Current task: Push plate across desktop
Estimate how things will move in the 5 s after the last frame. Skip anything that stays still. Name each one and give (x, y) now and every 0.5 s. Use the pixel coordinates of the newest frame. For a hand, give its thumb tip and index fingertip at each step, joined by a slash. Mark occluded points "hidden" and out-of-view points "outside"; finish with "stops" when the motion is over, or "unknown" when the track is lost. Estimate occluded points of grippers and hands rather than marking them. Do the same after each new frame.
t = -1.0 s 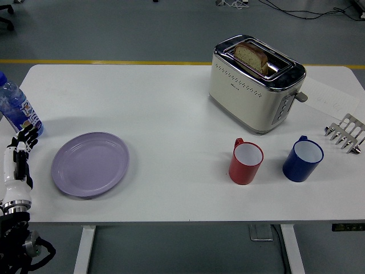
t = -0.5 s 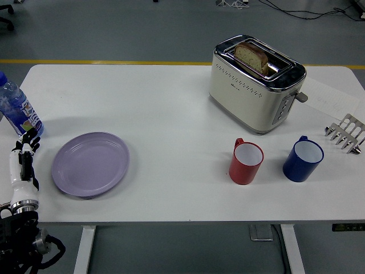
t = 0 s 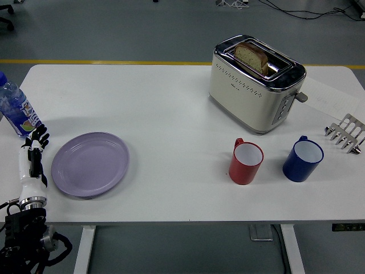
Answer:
purple plate: (90, 164) (91, 164) (100, 161) (112, 158) (133, 159) (151, 162) (167, 169) (179, 175) (184, 177) stops
black and white robot hand: (35, 132)/(43, 125) (43, 132)/(51, 126) (54, 131)/(63, 125) (69, 132)/(79, 125) (92, 132)/(103, 126) (112, 130)/(123, 125) (131, 133)/(143, 129) (146, 135)/(158, 131) (151, 136)/(164, 133) (152, 136)/(165, 133) (96, 119)/(107, 111)

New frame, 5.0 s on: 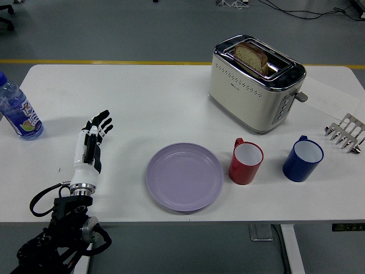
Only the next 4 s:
black and white robot hand: (96, 119)/(107, 111) (19, 101)/(38, 93) (9, 107)/(29, 100) (3, 111)/(22, 103) (4, 116)/(24, 108) (4, 123)/(24, 115) (2, 122)/(19, 114) (0, 120)/(14, 112) (0, 120)/(14, 112)

